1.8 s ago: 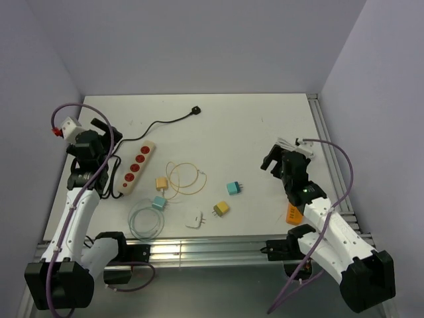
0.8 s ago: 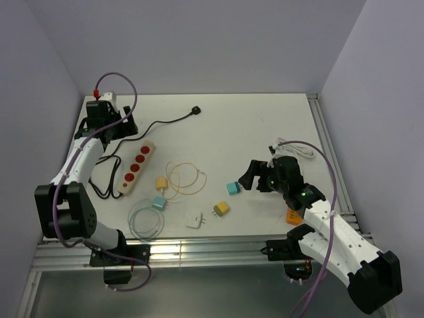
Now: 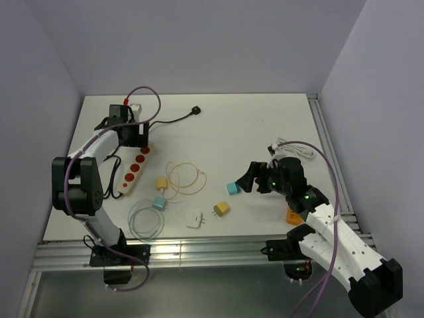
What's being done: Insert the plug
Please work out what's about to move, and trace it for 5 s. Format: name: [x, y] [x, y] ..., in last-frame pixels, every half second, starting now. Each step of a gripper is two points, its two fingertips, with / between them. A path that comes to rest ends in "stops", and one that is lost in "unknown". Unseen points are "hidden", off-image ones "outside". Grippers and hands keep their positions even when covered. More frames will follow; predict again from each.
teal plug adapter: [234, 188] [234, 188] [234, 188] [234, 188] [234, 188] [234, 188] hidden hidden [225, 180] [227, 178] [222, 177]
robot's left gripper: [127, 143]/[147, 145] [138, 153]/[151, 153] [141, 153]/[152, 151] [135, 142]/[155, 136] [157, 140]/[175, 140] [161, 148]/[176, 148] [166, 158]/[180, 156] [176, 166]/[190, 164] [203, 174]/[214, 169] [221, 181]/[229, 178] [221, 178]/[225, 177]
robot's right gripper: [237, 181]/[255, 180] [237, 182]/[255, 181] [233, 186]/[251, 186] [229, 188]/[249, 189] [229, 185]/[249, 183] [227, 190]/[241, 186] [226, 187]/[237, 184] [228, 186]/[239, 184] [223, 181]/[233, 176] [223, 183]/[233, 178] [220, 189]/[238, 179]

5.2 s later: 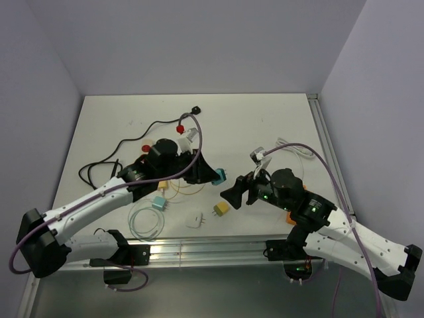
teal plug adapter: [219, 177] [216, 188] [216, 193] [214, 187] [214, 180] [213, 176] [170, 136] [133, 140] [139, 142] [145, 142] [146, 144]
robot's left gripper: [216, 176]/[219, 177] [213, 188]/[215, 191] [214, 192]/[215, 195] [208, 182]/[212, 193] [211, 176]/[214, 185] [214, 178]/[215, 180] [163, 138]/[168, 137] [129, 141]/[135, 140] [136, 142]/[141, 141] [142, 141]/[147, 141] [144, 145]/[149, 145]
robot's right gripper: [221, 192]/[237, 182] [222, 200]/[225, 190] [219, 197]/[218, 192] [217, 188]/[217, 185] [217, 181]/[217, 179] [217, 180]/[216, 177] [223, 176]/[239, 175] [224, 184]/[243, 183] [222, 185]/[241, 183] stops

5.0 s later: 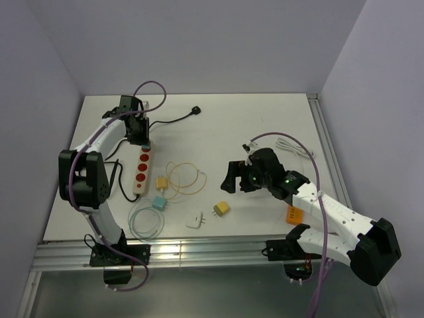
yellow plug adapter: [221, 209] [221, 209] [221, 209] [221, 209] [221, 209] [221, 209] [221, 209] [221, 209] [219, 210] [213, 212] [209, 216]
robot's left gripper: [144, 145]/[149, 145] [143, 147]/[148, 147] [142, 146]/[148, 146] [143, 148]/[148, 148] [143, 148]/[148, 148] [134, 153]/[152, 153] [130, 142]/[151, 137] [153, 157]/[168, 151] [157, 162]/[167, 157] [171, 170]/[180, 168] [197, 185]/[203, 185]
robot's right gripper: [221, 187]/[240, 184] [221, 187]/[239, 184] [221, 186]/[239, 184] [220, 186]/[238, 184] [220, 186]/[237, 183] [220, 185]/[238, 182] [224, 184]/[244, 183] [216, 209]/[236, 203] [217, 210]/[230, 205] [212, 204]/[222, 197] [207, 226]/[209, 215]

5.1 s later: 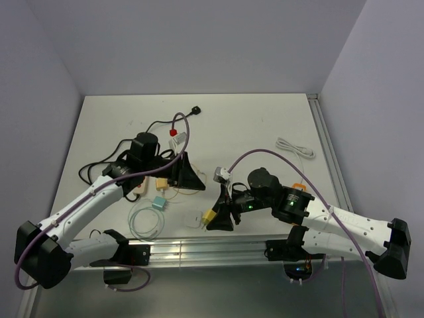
yellow plug adapter: [209, 217] [210, 216] [212, 219] [213, 216] [215, 210] [214, 199] [207, 178] [206, 178] [207, 179] [212, 191] [208, 202]
robot's left gripper: [199, 188]/[205, 187] [210, 209]/[214, 209] [214, 215]/[218, 215] [213, 216]/[219, 215] [216, 216]/[217, 216] [214, 198]/[216, 199] [209, 178]/[210, 180] [208, 179]/[207, 182] [208, 180]/[208, 183] [202, 170]/[206, 182] [198, 180]/[204, 191]
robot's right gripper: [207, 227]/[209, 215] [208, 224]/[211, 212] [211, 227]/[214, 215] [212, 225]/[215, 213] [211, 220]/[215, 208] [209, 210]/[220, 194] [212, 197]/[217, 185] [209, 190]/[213, 182] [208, 186]/[208, 184] [215, 197]/[216, 191] [212, 207]/[213, 201]

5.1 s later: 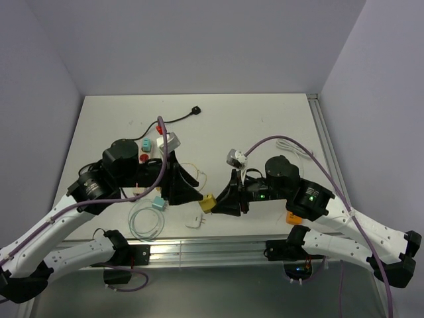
yellow plug adapter: [207, 203] [209, 209] [207, 204] [205, 194] [161, 165] [137, 155] [139, 155] [141, 154] stops
robot's left gripper: [198, 183]/[203, 196] [205, 196]/[206, 209] [206, 201]/[206, 210] [201, 190]/[203, 192] [146, 151]/[151, 151] [132, 149]/[137, 149] [135, 147]/[140, 147] [138, 150]/[142, 149] stops
robot's right gripper: [212, 209]/[213, 202] [214, 215]/[214, 209] [211, 216]/[211, 209] [210, 211]/[215, 191] [223, 185]/[242, 177] [220, 186]/[239, 179] [218, 187]/[237, 180] [218, 188]/[236, 180] stops

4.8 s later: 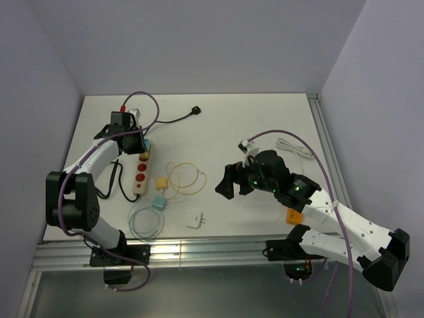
beige power strip with red sockets: [143, 168] [143, 168] [143, 168] [143, 168] [143, 168] [143, 168] [143, 168] [162, 164] [168, 162] stops
teal plug adapter: [146, 145] [146, 145] [146, 145] [146, 145] [146, 145] [146, 145] [146, 145] [164, 141] [170, 140] hidden hidden
yellow plug adapter: [144, 154] [144, 154] [144, 155] [144, 155] [144, 155] [144, 155] [143, 154] [160, 151] [167, 150] stops
orange charger block: [162, 184] [162, 184] [162, 184] [162, 184] [162, 184] [162, 184] [162, 184] [175, 181] [180, 180] stops
coiled yellow cable: [185, 179] [185, 179] [185, 179] [185, 179] [185, 179] [185, 179] [185, 179] [197, 178] [201, 178] stops
robot's left gripper: [141, 151]/[145, 150] [140, 151]/[144, 150] [140, 152]/[144, 152] [141, 152]/[145, 151] [143, 152]/[147, 152] [141, 153]/[146, 152] [142, 154]/[146, 153] [158, 149]/[161, 147] [164, 148]/[167, 146] [165, 149]/[170, 148] [168, 149]/[172, 149]

